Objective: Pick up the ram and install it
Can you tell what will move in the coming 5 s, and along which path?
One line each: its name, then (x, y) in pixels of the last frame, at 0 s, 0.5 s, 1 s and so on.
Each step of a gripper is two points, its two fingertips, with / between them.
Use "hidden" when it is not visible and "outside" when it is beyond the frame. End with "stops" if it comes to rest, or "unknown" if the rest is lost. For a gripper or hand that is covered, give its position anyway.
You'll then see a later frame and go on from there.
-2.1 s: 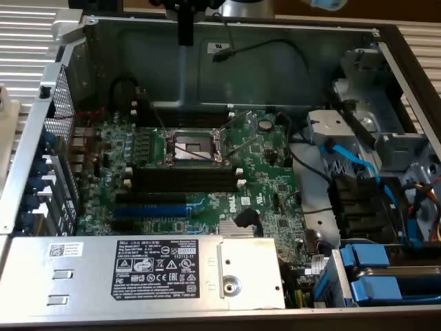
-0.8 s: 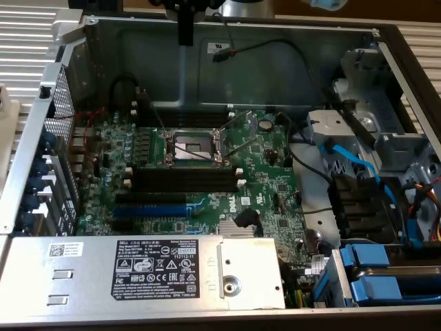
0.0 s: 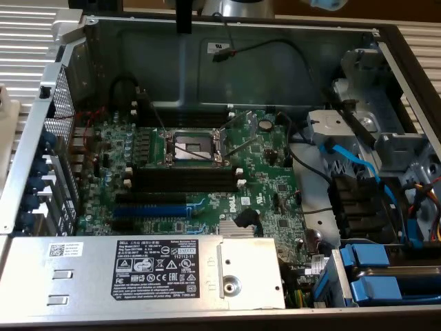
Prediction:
gripper: (186, 30)/(185, 30) (176, 23)/(176, 23) (164, 21)/(163, 21) (148, 19)/(147, 19) (119, 17)/(119, 17) (95, 17)/(94, 16) (65, 15)/(64, 15) (39, 14)/(39, 14) (14, 13)/(13, 13) outside outside

